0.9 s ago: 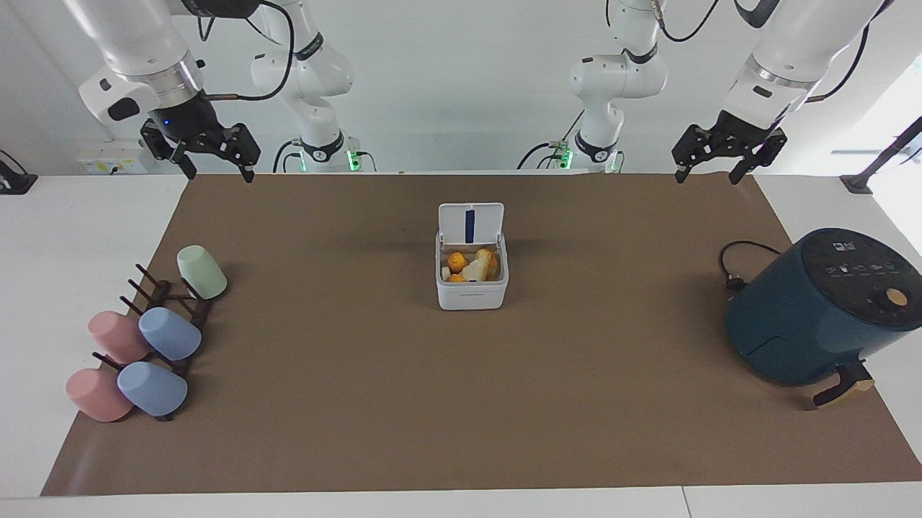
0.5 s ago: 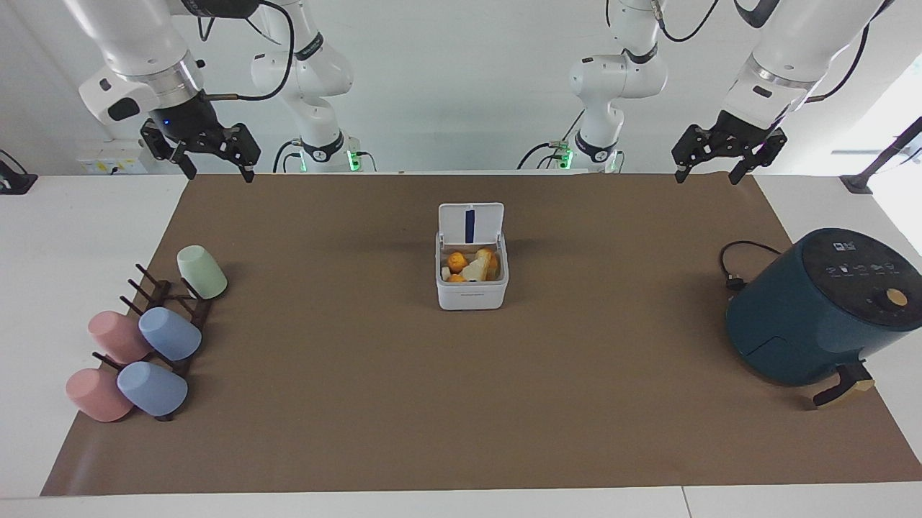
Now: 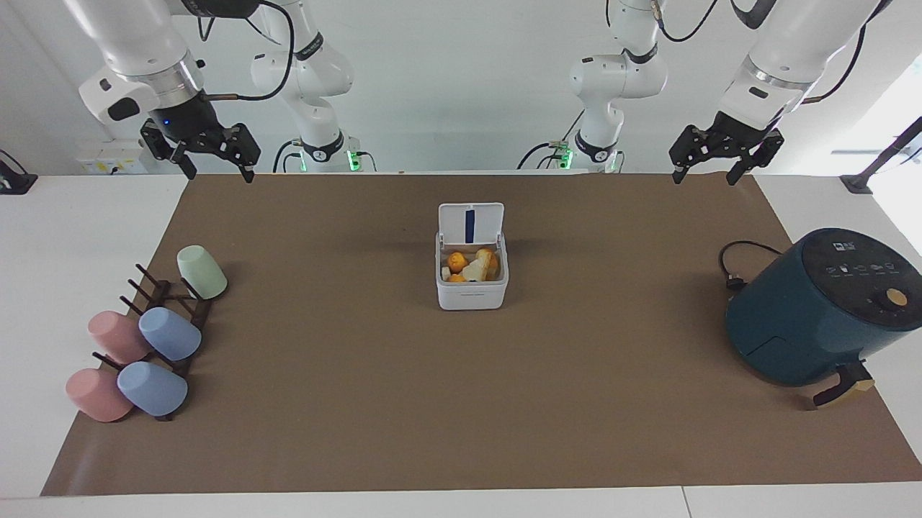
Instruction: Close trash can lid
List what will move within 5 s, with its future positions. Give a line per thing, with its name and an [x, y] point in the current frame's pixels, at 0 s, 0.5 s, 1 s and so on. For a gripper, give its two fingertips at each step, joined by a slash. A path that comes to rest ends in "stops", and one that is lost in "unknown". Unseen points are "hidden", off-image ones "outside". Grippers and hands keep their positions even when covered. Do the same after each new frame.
white trash can lid: [471, 223] [471, 223] [471, 223] [471, 223] [471, 225] [471, 229] [471, 239] [471, 249] [471, 255] stops
right gripper: [677, 183]/[730, 184] [625, 180]/[676, 184] [520, 179]/[524, 179] [484, 194]/[488, 194] [481, 204]/[486, 204] [480, 219]/[484, 219] [482, 245]/[486, 245] [487, 266]/[491, 266] [487, 277]/[492, 277] stops

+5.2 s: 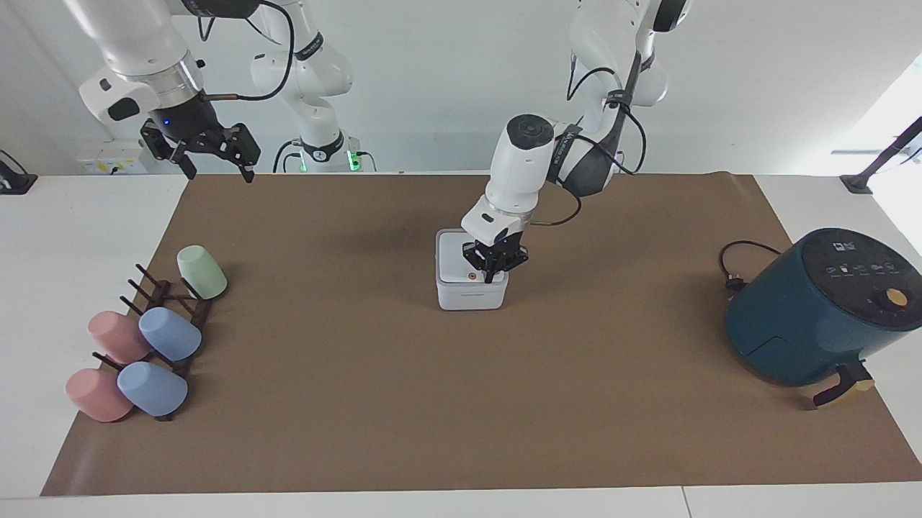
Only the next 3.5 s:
right gripper: [486, 282]/[490, 282] [481, 282]/[485, 282] [477, 282]/[482, 282] [475, 282]/[480, 282] [482, 277]/[486, 277] [538, 249]/[546, 249] [657, 192]/[704, 192] [672, 161]/[724, 161]

